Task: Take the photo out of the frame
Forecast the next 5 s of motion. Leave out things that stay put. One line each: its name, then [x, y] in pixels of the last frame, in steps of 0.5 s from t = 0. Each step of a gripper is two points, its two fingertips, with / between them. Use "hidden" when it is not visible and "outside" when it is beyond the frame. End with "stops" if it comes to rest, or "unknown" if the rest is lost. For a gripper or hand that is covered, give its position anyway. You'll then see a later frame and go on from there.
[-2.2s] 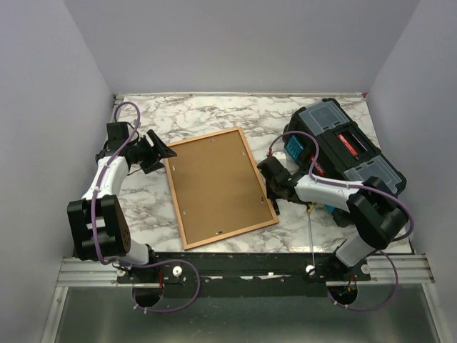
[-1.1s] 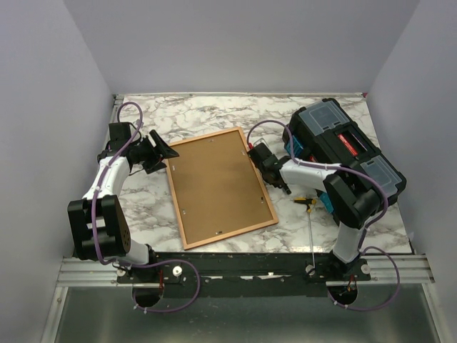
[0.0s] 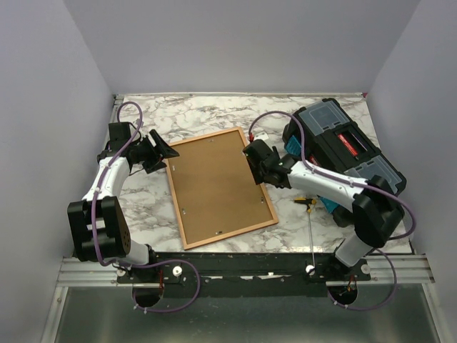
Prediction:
red-brown wooden picture frame: [217, 186] [217, 186] [217, 186] [216, 186] [214, 185] [209, 182] [203, 181] [198, 180] [194, 180] stops
brown backing board: [217, 186] [217, 186] [217, 186] [216, 186] [214, 185] [209, 182] [203, 181] [198, 180] [194, 180] stops
robot's left gripper: [166, 164]/[178, 153] [166, 163]/[178, 153] [156, 178]/[171, 167] [155, 189]/[170, 177] [159, 190]/[173, 178] [165, 198]/[178, 184] [172, 203]/[178, 194] [171, 193]/[173, 189] [168, 192]/[170, 188] stops
robot's right gripper: [260, 175]/[274, 170] [216, 200]/[230, 195] [181, 228]/[193, 223] [177, 229]/[188, 224] [180, 225]/[181, 225] [186, 225]/[186, 225] [180, 224]/[181, 224] [183, 226]/[200, 208] [215, 241]/[226, 212] [194, 233]/[201, 212] [195, 218]/[197, 214]

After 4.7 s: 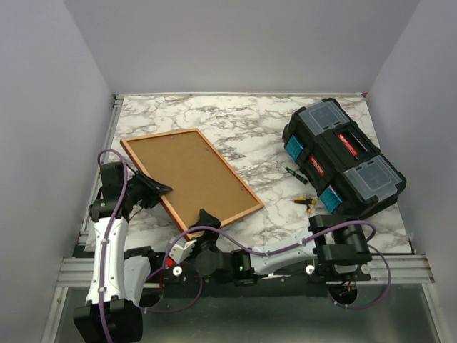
red-brown wooden picture frame: [191, 179] [191, 177] [194, 163] [214, 138] [238, 140] [235, 148] [232, 153] [229, 160] stops
photo of two people: hidden hidden hidden [218, 134] [238, 140] [235, 148] [232, 153] [230, 160] stops
brown backing board: [191, 179] [191, 177] [196, 163] hidden hidden [236, 153] [236, 156] [236, 162] stops
robot's left gripper: [166, 193]/[169, 188] [162, 195]/[171, 181] [130, 183]/[147, 165] [123, 186]/[141, 167] [124, 187]/[143, 169] [128, 190]/[146, 172] [131, 193]/[149, 175] [135, 196]/[153, 179] [154, 196]/[172, 183] [179, 204]/[196, 197] [188, 212]/[206, 206]
robot's right gripper: [192, 227]/[199, 210] [197, 218]/[199, 213] [200, 202]/[204, 197] [220, 160]/[226, 158] [252, 169]/[257, 170] [253, 180]/[257, 182] [254, 185]/[257, 188] [257, 201]/[276, 212] [264, 209]/[287, 212] [264, 190]/[281, 191] [269, 194]/[276, 194]

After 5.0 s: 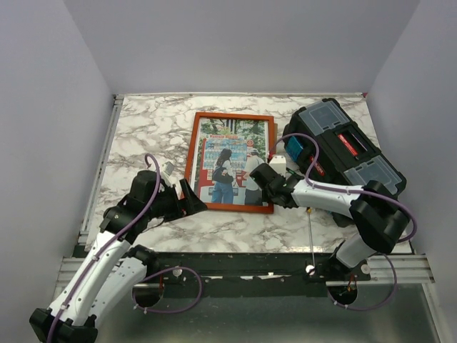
red-brown wooden picture frame: [229, 162] [217, 162] [182, 156] [156, 150] [149, 147] stops
robot's left gripper: [188, 212]/[206, 206] [173, 195]/[193, 188] [155, 195]/[176, 186] [148, 202]/[169, 193] [145, 206]/[165, 199] [146, 208]/[166, 201] [157, 207]/[177, 200] [157, 208]/[177, 200] [157, 208]/[177, 200] [177, 208]/[195, 202] [209, 203]/[226, 196]
robot's right gripper: [268, 194]/[276, 194] [264, 184]/[268, 184] [220, 181]/[224, 180] [194, 172]/[198, 172] [187, 174]/[191, 174] [179, 176]/[195, 176] [178, 179]/[197, 177] [175, 190]/[193, 187] [171, 192]/[188, 188] [219, 197]/[239, 191] [263, 188]/[286, 188]

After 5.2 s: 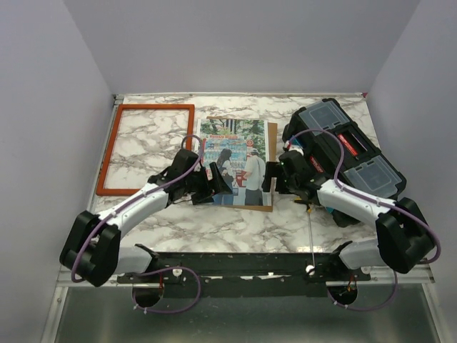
robot's left gripper: [214, 199]/[231, 191] [213, 192]/[231, 184] [209, 199]/[227, 191] [211, 199]/[228, 191] [211, 198]/[229, 190] [210, 199]/[229, 191] [210, 199]/[228, 192] [209, 199]/[228, 192] [209, 200]/[228, 192] [208, 198]/[227, 191] [207, 192]/[225, 184]
robot's right gripper: [263, 186]/[285, 187] [259, 198]/[280, 200] [258, 199]/[277, 201] [256, 195]/[274, 198] [254, 196]/[270, 199] [255, 196]/[271, 199] [257, 197]/[271, 200] [258, 199]/[272, 202] [256, 198]/[269, 201] [255, 182]/[270, 183] [253, 171]/[269, 171]

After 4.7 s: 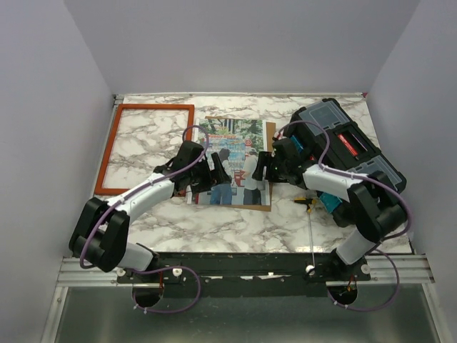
robot's left gripper: [210, 188]/[229, 180] [206, 193]/[224, 185] [207, 193]/[225, 184] [212, 192]/[229, 182] [213, 192]/[229, 182] [213, 192]/[229, 182] [213, 191]/[230, 182] [215, 191]/[231, 182] [216, 192]/[232, 183] [204, 190]/[224, 184] [173, 196]/[193, 188]
robot's right gripper: [254, 176]/[269, 177] [254, 170]/[270, 170] [253, 170]/[268, 171] [247, 175]/[261, 177] [256, 185]/[271, 188] [258, 188]/[271, 190] [258, 187]/[271, 189] [255, 189]/[267, 192] [256, 194]/[269, 198] [248, 196]/[265, 194] [240, 183]/[253, 181]

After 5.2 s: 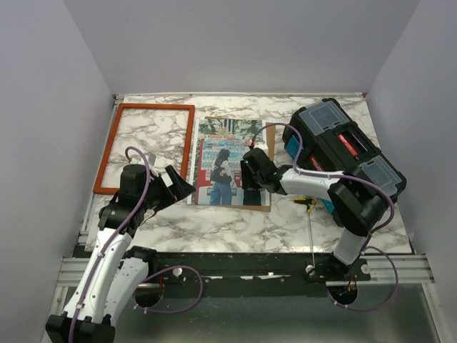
robot's left gripper: [175, 198]/[194, 188] [179, 205]/[195, 190] [185, 196]/[201, 183] [188, 178]/[206, 167] [191, 181]/[210, 171] [193, 181]/[211, 171] [196, 179]/[213, 168] [197, 183]/[210, 173] [198, 189]/[204, 185] [200, 185]/[200, 185] [199, 176]/[199, 175]
robot's right gripper: [245, 182]/[259, 180] [256, 180]/[271, 178] [222, 204]/[238, 191] [242, 191]/[254, 188] [248, 187]/[258, 187] [247, 188]/[257, 188] [246, 187]/[256, 187] stops

